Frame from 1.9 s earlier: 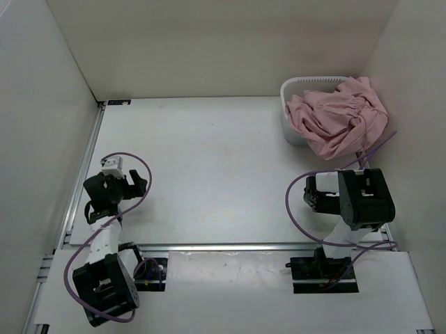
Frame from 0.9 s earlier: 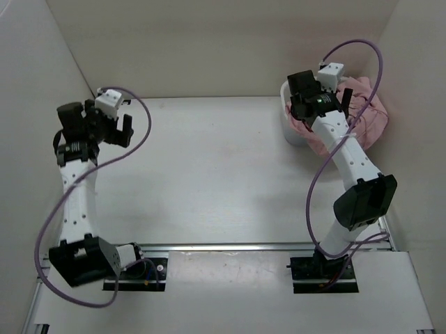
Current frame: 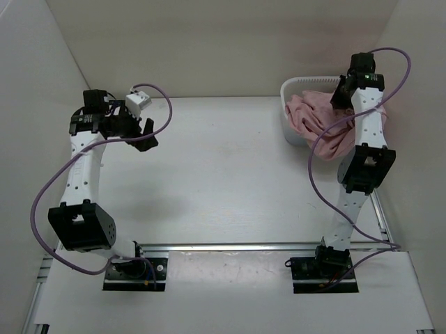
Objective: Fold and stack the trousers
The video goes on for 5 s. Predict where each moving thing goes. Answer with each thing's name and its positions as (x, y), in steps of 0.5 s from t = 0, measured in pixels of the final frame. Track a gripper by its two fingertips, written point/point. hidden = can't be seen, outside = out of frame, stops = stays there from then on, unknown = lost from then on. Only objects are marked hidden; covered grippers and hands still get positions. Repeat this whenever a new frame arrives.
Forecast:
pink trousers: (338, 117) (326, 116) (284, 127) (202, 183) (203, 186) (204, 189) (204, 170) (204, 145) (207, 143) stops
robot's left gripper: (142, 130)/(157, 142) (152, 138)/(165, 153) (140, 133)/(153, 143) (126, 122)/(144, 132) (163, 197)/(172, 209) (169, 196)/(170, 196) (129, 88)/(130, 88) (146, 136)/(159, 151) (146, 176)/(161, 185) (131, 161)/(149, 174) (137, 168)/(155, 176)
robot's right gripper: (333, 106)/(333, 106) (288, 77)/(288, 77) (169, 76)/(169, 76) (222, 107)/(243, 101) (214, 141)/(231, 135) (203, 161)/(203, 161) (201, 79)/(201, 79) (237, 132)/(254, 130) (246, 126)/(269, 124) (238, 141)/(256, 142) (254, 138)/(254, 138)

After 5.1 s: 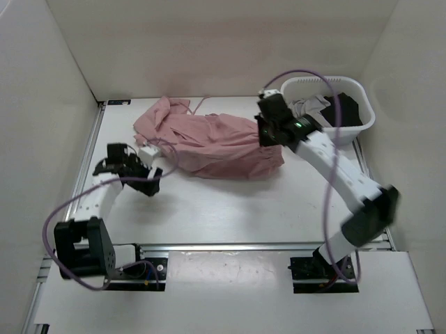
pink trousers: (209, 143) (222, 155) (225, 158) (225, 158) (224, 157) (224, 157) (224, 157) (224, 157) (224, 157) (227, 155) (200, 138)
robot's left gripper: (142, 180)/(159, 190) (149, 194)/(162, 208) (142, 190)/(158, 198) (120, 188)/(133, 187) (70, 106)/(92, 104) (74, 43)/(100, 73) (101, 25)/(107, 51) (106, 70)/(121, 88) (157, 124)/(173, 131) (167, 140)/(168, 140) (113, 119)/(117, 121)
robot's right gripper: (264, 140)/(264, 140) (293, 200)/(293, 200) (291, 194)/(291, 194) (288, 190)/(288, 190) (284, 181)/(284, 181) (287, 176)/(287, 176) (287, 170)/(287, 170) (288, 171)/(288, 171) (288, 169)/(288, 169) (292, 158)/(292, 158) (283, 132)/(284, 132)

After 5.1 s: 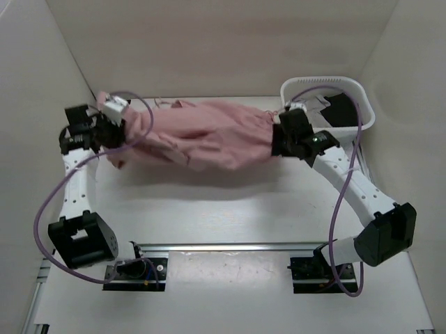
pink trousers: (194, 134) (203, 160) (206, 169) (202, 165) (201, 125) (201, 167) (201, 171) (200, 165) (198, 160) (200, 175) (201, 180)
robot's left gripper: (116, 133)/(125, 138) (101, 161)/(123, 166) (137, 156)/(155, 161) (130, 155)/(130, 155) (98, 123)/(103, 124) (85, 192)/(107, 190) (86, 171)/(104, 165) (102, 169)/(103, 169) (69, 180)/(69, 180) (57, 191)/(57, 191) (54, 205)/(76, 206)
robot's right gripper: (275, 150)/(292, 150) (285, 168)/(306, 174) (280, 167)/(292, 173) (286, 167)/(286, 167) (299, 123)/(299, 123) (302, 184)/(302, 184) (302, 178)/(302, 178) (306, 170)/(306, 170) (321, 162)/(321, 162) (318, 167)/(318, 167) (317, 194)/(337, 206)

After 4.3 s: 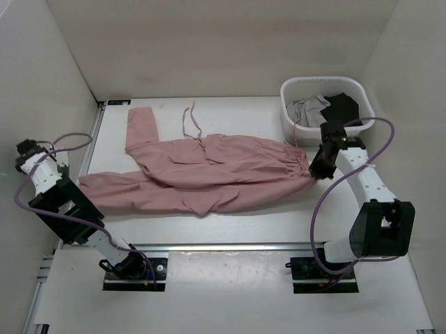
pink trousers: (200, 173) (201, 178) (202, 184) (201, 189) (198, 196) (197, 202) (197, 206) (197, 206) (196, 205) (201, 175) (197, 190)
robot's left gripper: (65, 198)/(65, 198) (66, 221)/(76, 221) (89, 142)/(109, 148) (144, 138)/(160, 146) (138, 176)/(149, 180) (117, 113)/(138, 119) (106, 144)/(126, 145) (103, 147)/(122, 145) (118, 155)/(118, 155) (79, 129)/(79, 129) (81, 220)/(82, 220)
robot's right gripper: (315, 178)/(315, 178) (311, 208)/(330, 220) (305, 170)/(324, 179) (296, 180)/(308, 185) (304, 196)/(306, 196) (297, 169)/(315, 176) (295, 169)/(306, 173) (298, 170)/(298, 170) (301, 166)/(301, 166) (328, 124)/(328, 124) (319, 188)/(319, 188)

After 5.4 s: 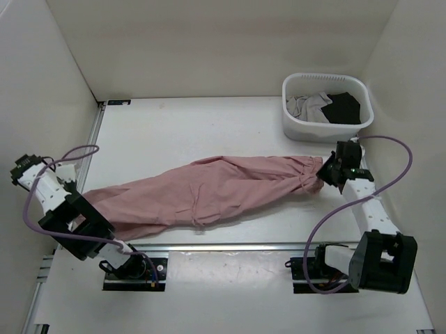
robot's left gripper: (76, 216)/(77, 216) (63, 189)/(63, 189) (71, 247)/(92, 243) (69, 238)/(92, 234) (89, 238)/(93, 237) (93, 222)/(100, 219) (83, 210)/(93, 207) (91, 219)/(96, 217) (81, 200)/(81, 200) (74, 195)/(89, 191) (78, 211)/(95, 206)
robot's right gripper: (320, 174)/(320, 174) (324, 139)/(324, 139) (310, 169)/(324, 182) (299, 158)/(312, 172) (317, 183)/(317, 183) (327, 210)/(327, 210) (328, 210)/(328, 210) (329, 208)/(329, 208) (330, 208)/(330, 208) (330, 205)/(332, 207) (324, 200)/(334, 207)

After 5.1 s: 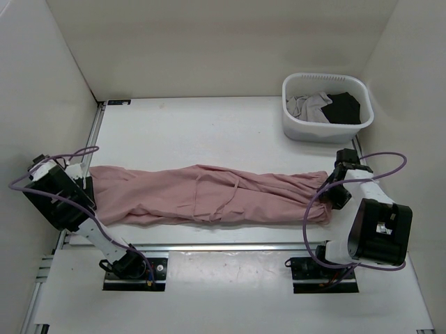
pink trousers: (205, 196) (204, 196) (194, 191) (189, 186) (195, 189) (202, 192) (207, 195) (208, 196) (208, 193) (223, 191) (215, 190)
robot's left gripper: (77, 212)/(96, 207) (86, 203)/(86, 203) (77, 156)/(77, 156) (81, 141)/(81, 141) (86, 207)/(90, 207) (75, 198)/(91, 199) (84, 205)/(85, 205) (82, 210)/(88, 210) (78, 210)/(91, 211) (87, 198)/(105, 198) (124, 198)/(128, 198)
robot's right gripper: (322, 199)/(332, 207) (325, 202)/(325, 202) (325, 204)/(325, 204) (325, 204)/(325, 204) (318, 199)/(334, 210) (314, 185)/(332, 201) (316, 205)/(316, 205) (319, 184)/(333, 200) (319, 177)/(324, 184) (350, 182)/(351, 183) (289, 152)/(290, 152)

